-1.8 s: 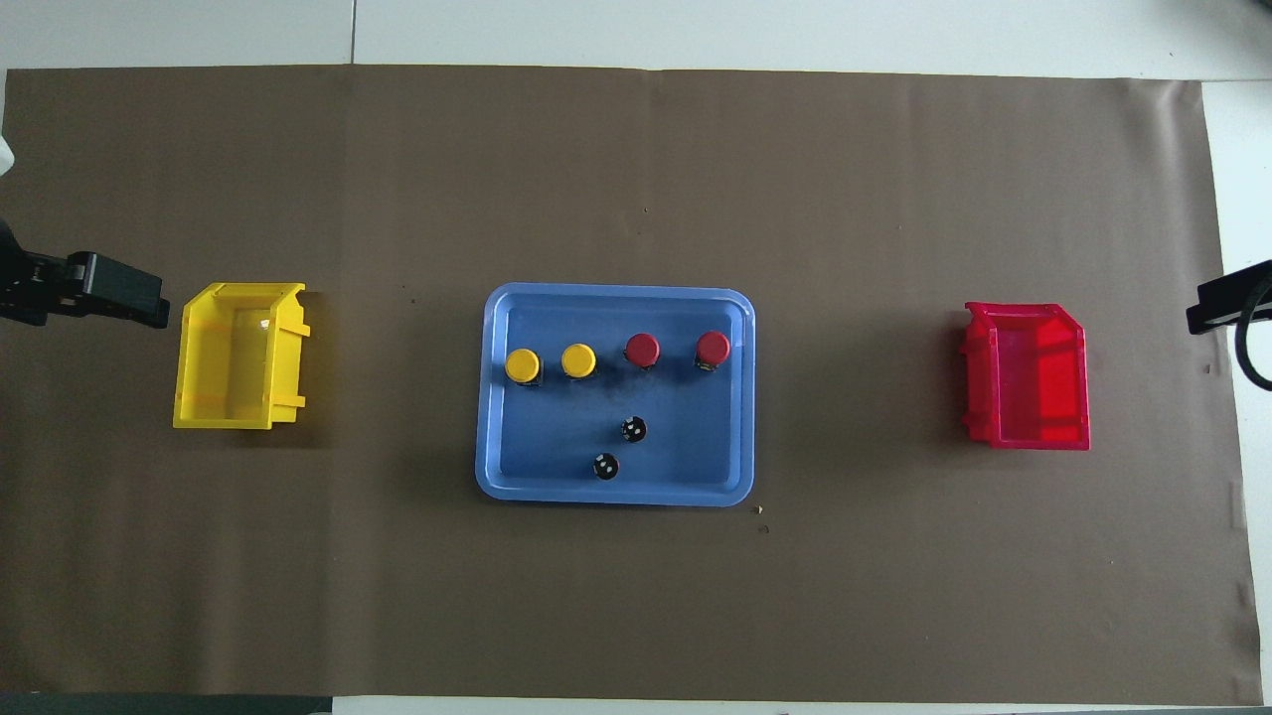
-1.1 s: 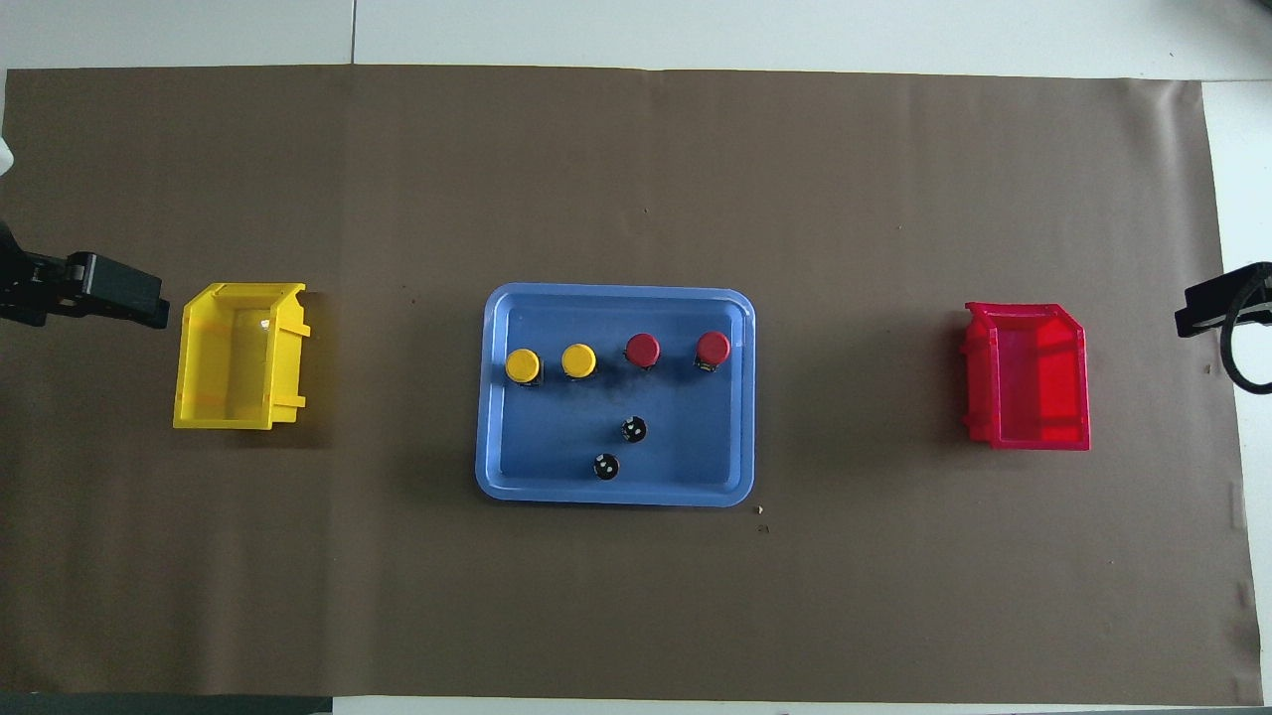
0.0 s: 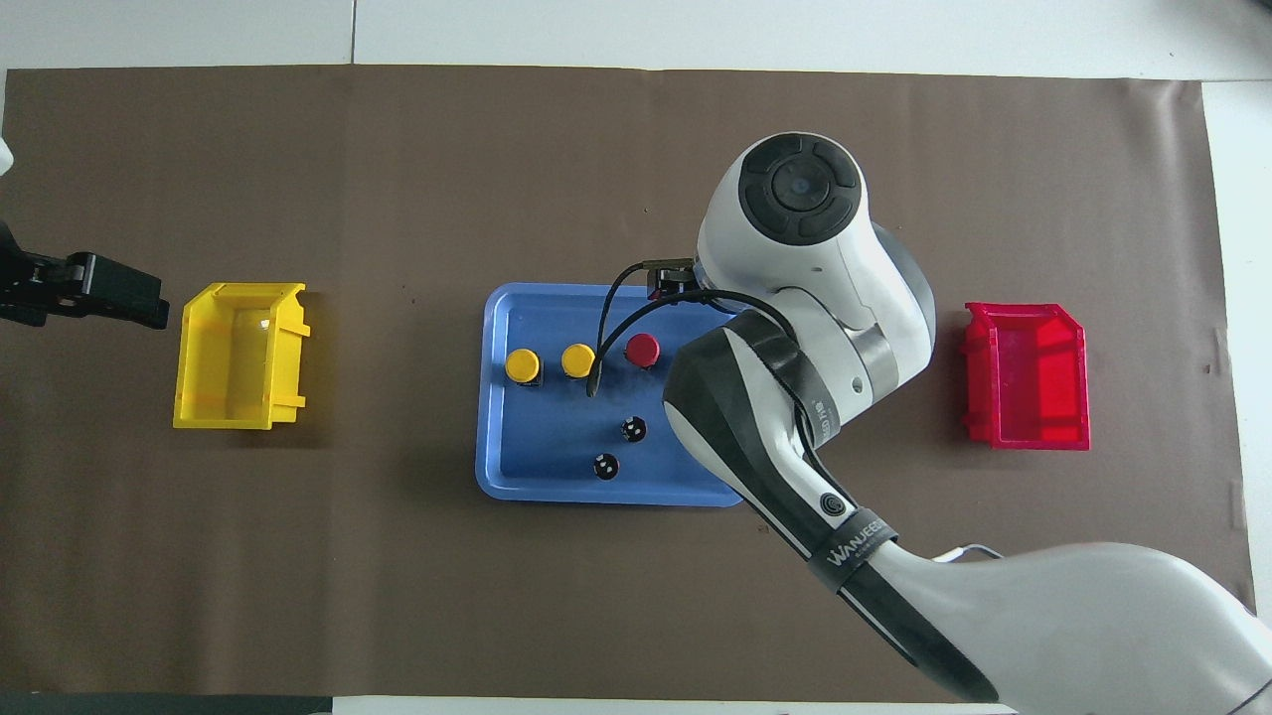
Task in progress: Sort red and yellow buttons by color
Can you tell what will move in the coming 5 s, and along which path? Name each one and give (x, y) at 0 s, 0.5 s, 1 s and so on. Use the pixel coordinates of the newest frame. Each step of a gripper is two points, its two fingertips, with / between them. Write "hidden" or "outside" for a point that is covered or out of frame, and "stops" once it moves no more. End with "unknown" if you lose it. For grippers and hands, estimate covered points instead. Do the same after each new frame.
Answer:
red button: hidden (712, 350) hidden hidden (918, 333) (1049, 366) hidden hidden hidden hidden (1030, 411)
yellow button: (523, 365) (523, 365) (523, 365) (523, 365) (523, 365) (523, 365) (523, 365) (525, 364) (498, 359) (274, 341) (211, 357)
robot's left gripper: (155, 314)/(39, 312) (155, 314)/(39, 312) (154, 314)/(38, 313) (145, 309)/(29, 311) (381, 305)/(299, 318) (532, 346)/(470, 354) (544, 357)/(485, 365) (535, 361)/(500, 367) (508, 349)/(473, 353) (275, 331)/(236, 331) (201, 350)/(164, 351)
robot's right gripper: (757, 297)/(678, 296) (755, 335)/(692, 335) (743, 342)/(695, 343) (738, 339)/(706, 339) (975, 310)/(935, 317) (1091, 354)/(1054, 363) (1058, 381)/(1024, 390) (1045, 397)/(1013, 406) (1059, 394)/(1008, 408) (1059, 308)/(972, 328) (730, 313)/(644, 312)

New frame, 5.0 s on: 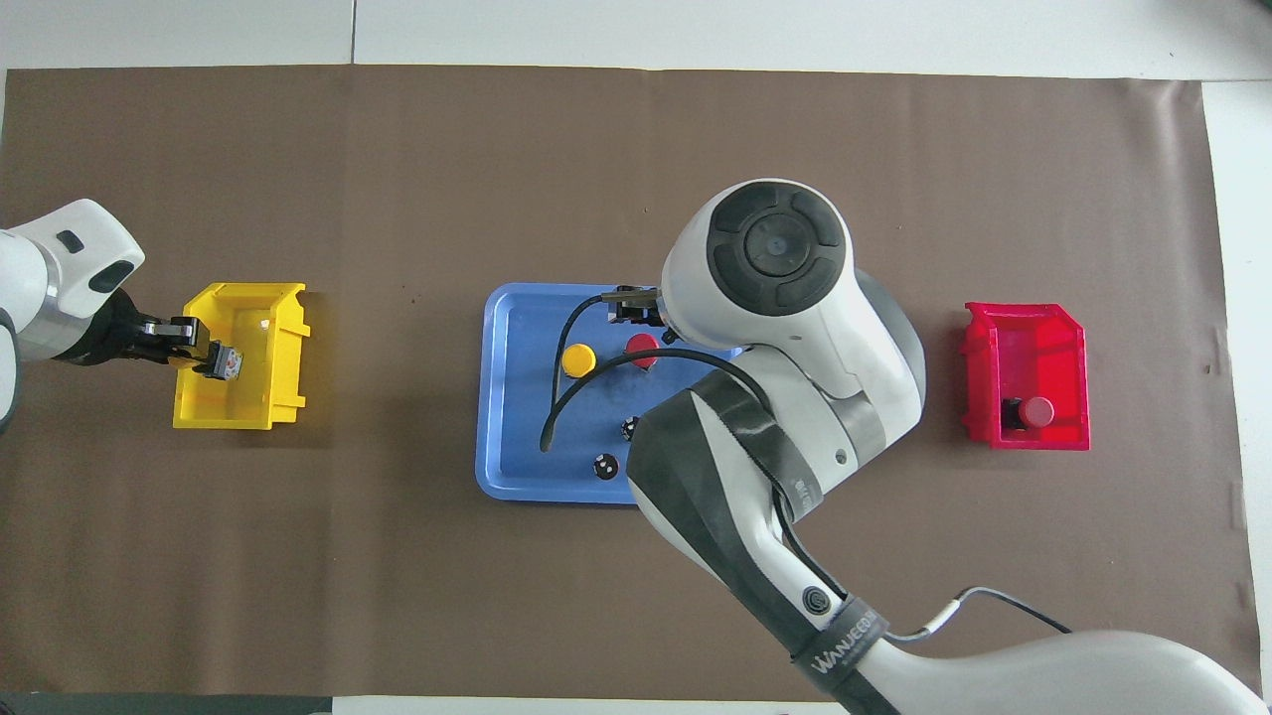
red button: (642, 350) hidden hidden hidden (905, 310) (1048, 334) (1035, 352) stops
yellow button: (211, 357) (226, 379) (238, 395) (238, 395) (238, 395) hidden hidden (238, 395) hidden (238, 395) (238, 395)
yellow button: (578, 362) (578, 362) (578, 362) (578, 362) (578, 362) (578, 362) (578, 362) (577, 360) (567, 345) (399, 293) (251, 279)
robot's left gripper: (201, 350)/(164, 351) (241, 384)/(208, 385) (252, 386)/(199, 387) (161, 322)/(70, 324) (118, 290)/(4, 291) (506, 310)/(424, 324) (600, 342)/(531, 357) (607, 352)/(547, 365) (594, 346)/(562, 354) (421, 278)/(382, 284) (211, 264)/(175, 264)
robot's right gripper: (729, 313)/(643, 312) (674, 328)/(603, 326) (667, 344)/(614, 344) (664, 344)/(632, 343) (937, 300)/(898, 305) (1076, 320)/(1040, 329) (1058, 338)/(1025, 347) (1047, 345)/(1015, 353) (1053, 348)/(1002, 361) (1173, 307)/(1084, 330) outside/(1188, 321)

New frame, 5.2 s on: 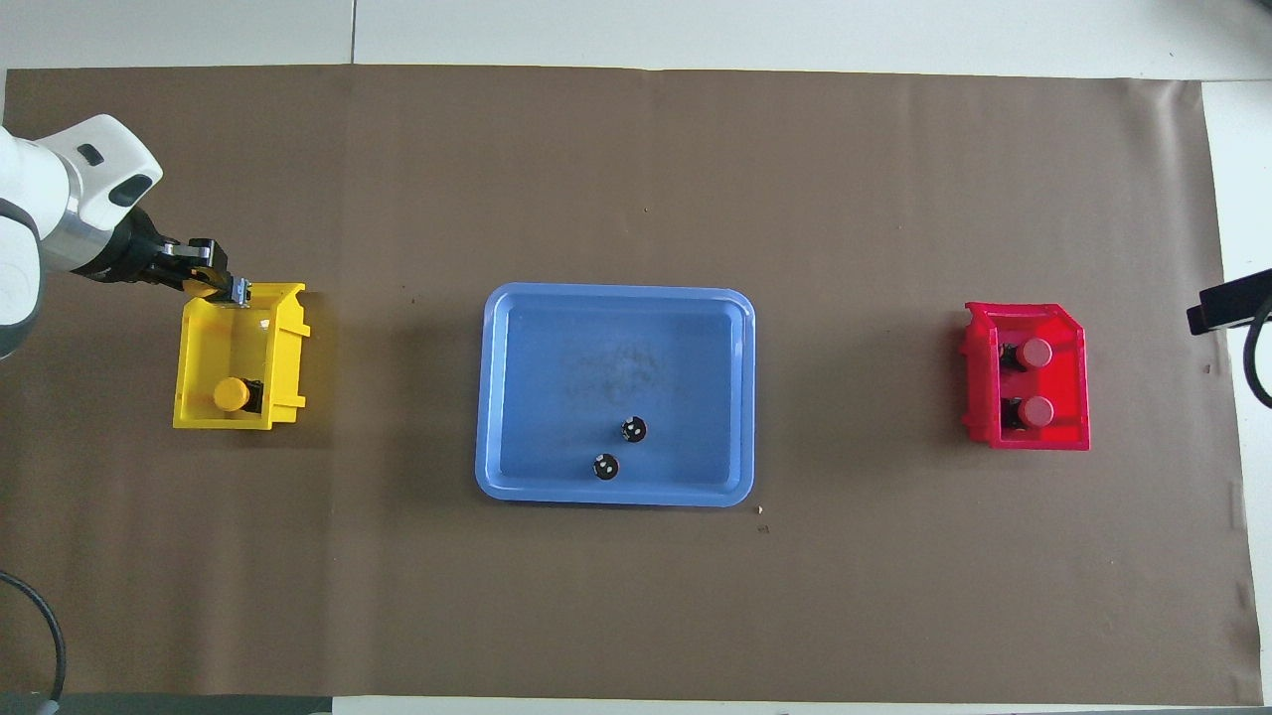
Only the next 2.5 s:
yellow button: (215, 286) (233, 322) stops
robot's left gripper: (219, 279)/(184, 279) (234, 319)/(201, 318) (245, 324)/(212, 323) (242, 318)/(205, 316) (235, 310)/(191, 309) (191, 267)/(102, 264)

